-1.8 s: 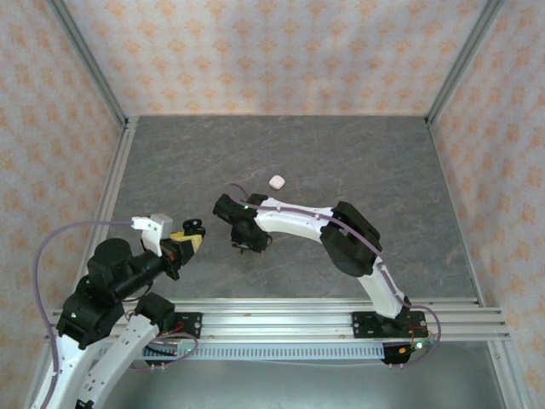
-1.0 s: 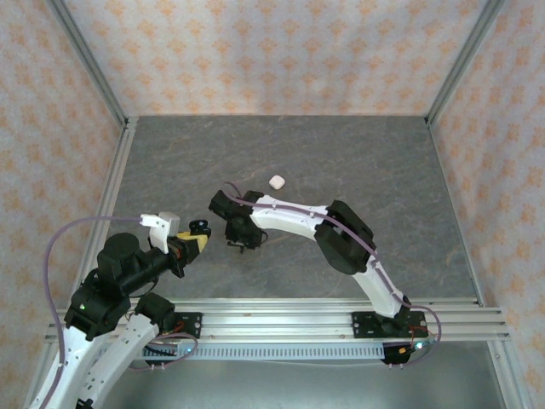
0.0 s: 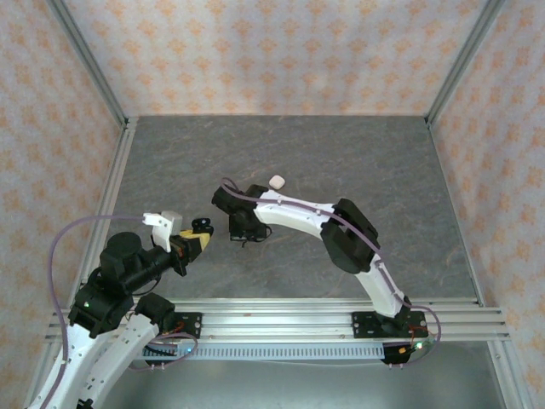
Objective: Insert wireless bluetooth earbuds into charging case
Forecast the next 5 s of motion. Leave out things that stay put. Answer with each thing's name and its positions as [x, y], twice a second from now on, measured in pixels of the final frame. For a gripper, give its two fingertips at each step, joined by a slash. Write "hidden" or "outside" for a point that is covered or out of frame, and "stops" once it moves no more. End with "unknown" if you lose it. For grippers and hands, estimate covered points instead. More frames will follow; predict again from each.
black round charging case: [203, 228] [209, 229] [223, 222] [234, 200] [241, 192] [243, 192] [243, 194] [242, 194] [241, 192] [240, 190] [241, 187]
black earbud: [244, 244] [256, 240] [261, 211] [259, 188] [243, 187] [239, 187] [240, 189] [239, 190] hidden hidden [242, 186]
robot's left gripper: [202, 234]/[203, 235] [208, 239]/[209, 240] [223, 228]/[224, 229] [234, 204]/[235, 206] [243, 196]/[244, 198] [244, 196]/[245, 197] [243, 198]/[244, 200] [241, 198]/[242, 200] [242, 198]/[243, 200] [240, 196]/[241, 198] [241, 192]/[242, 194]
robot's right gripper: [244, 240]/[246, 239] [254, 236]/[256, 236] [262, 196]/[262, 195] [264, 172]/[264, 172] [242, 175]/[242, 175] [240, 177]/[240, 177] [243, 178]/[243, 178] [239, 182]/[239, 182] [236, 189]/[237, 187] [232, 193]/[244, 180] [255, 170]/[262, 167]

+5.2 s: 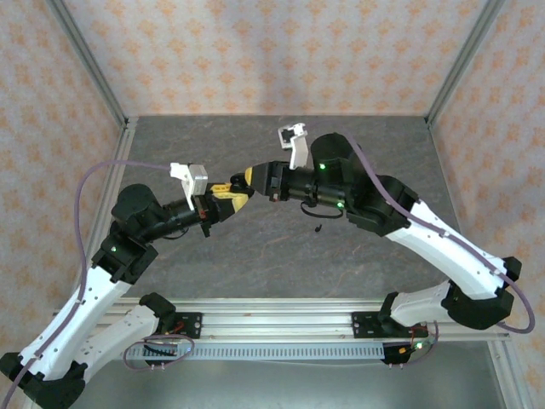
black round charging case: [242, 186] [244, 187] [245, 198] [244, 200] [249, 196] [247, 196] [245, 200] [246, 201] stops
black earbud: [242, 186] [243, 187] [241, 198] [240, 200] [245, 196] [243, 196] [241, 200] [242, 201] stops
robot's left gripper: [242, 192]/[243, 193] [244, 189]/[245, 191] [242, 209]/[243, 210] [243, 206]/[245, 207] [250, 201]/[251, 202] [246, 201]/[247, 203] [245, 205]/[246, 207] [246, 206]/[247, 207] stops
robot's right gripper: [246, 176]/[250, 174] [260, 172]/[268, 172] [313, 199]/[320, 201] [313, 212]/[314, 212] [316, 220]/[317, 220] [321, 231]/[322, 231] [325, 241]/[325, 242] [311, 221]/[321, 219] [312, 226]/[324, 222] [312, 231]/[320, 228] [312, 232]/[318, 230]

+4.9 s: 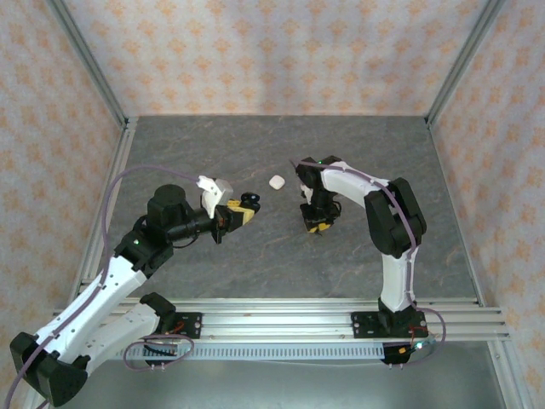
black round charging case: [250, 203] [250, 203] [250, 201] [250, 194] [254, 171] [254, 160] [255, 158] stops
black earbud: [245, 203] [245, 203] [245, 201] [246, 194] [250, 171] [249, 159] [250, 157] stops
black earbud: [318, 232] [318, 233] [315, 229] [308, 207] [308, 173] [283, 151] [264, 146] [258, 153] stops
robot's left gripper: [249, 208]/[250, 210] [249, 208]/[250, 210] [249, 208]/[250, 209] [250, 200]/[251, 201] [254, 177]/[255, 178] [255, 165]/[256, 167] [255, 162]/[257, 164] stops
robot's right gripper: [312, 232]/[318, 230] [311, 234]/[315, 233] [312, 233]/[314, 233] [307, 205]/[308, 205] [309, 169]/[309, 169] [285, 146]/[285, 146] [268, 140]/[268, 140] [261, 148]/[261, 148] stops

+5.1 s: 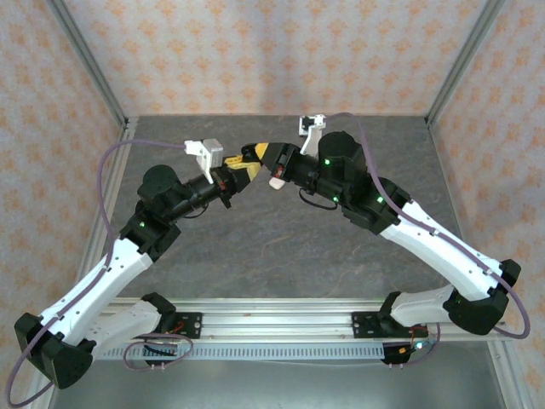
black round charging case: [253, 156] [255, 157] [255, 158] [255, 158] [256, 158] [260, 160] [268, 167] [272, 171] [274, 169] [277, 174] [273, 198]
black earbud: [248, 155] [250, 156] [250, 157] [250, 157] [250, 157] [255, 158] [263, 165] [267, 169] hidden hidden hidden
black earbud: [257, 155] [258, 157] [258, 158] hidden hidden [267, 160] [272, 168] [276, 173] hidden hidden hidden
robot's left gripper: [254, 160]/[255, 161] [255, 161]/[256, 162] [255, 162]/[256, 163] [256, 163]/[257, 164] [255, 162]/[256, 164] [257, 160]/[258, 162] [269, 173]/[269, 175] [271, 176]/[272, 177] [275, 170]/[276, 172] [277, 176]/[278, 177] [274, 201]/[275, 201]
robot's right gripper: [259, 151]/[259, 151] [258, 152]/[261, 153] [257, 154]/[262, 154] [257, 155]/[263, 155] [258, 154]/[267, 154] [276, 143]/[288, 143] [265, 149]/[273, 151] [259, 152]/[266, 154] [273, 152]/[279, 152] [314, 163]/[326, 164] [327, 193]/[346, 196]

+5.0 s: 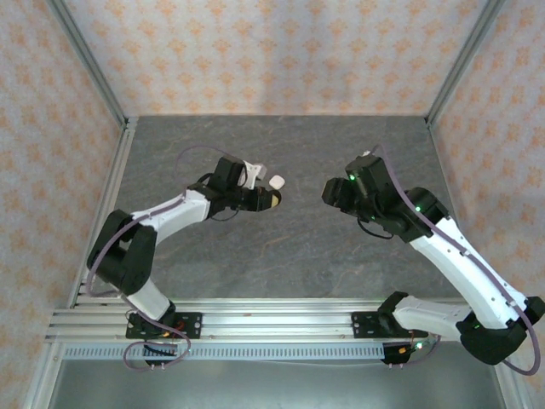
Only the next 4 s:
black round charging case: [273, 198] [259, 179] stops
robot's left gripper: [273, 200]/[275, 201] [260, 182]/[261, 182] [257, 180]/[263, 180] [245, 172]/[262, 173] [212, 137]/[242, 145] [170, 169]/[202, 171] [160, 194]/[191, 192] [168, 190]/[197, 190] [167, 186]/[197, 186]
robot's right gripper: [327, 193]/[346, 196] [348, 194]/[375, 202] [366, 188]/[397, 200] [379, 174]/[413, 184] [384, 178]/[416, 186] [380, 182]/[410, 188] [378, 188]/[407, 195] stops

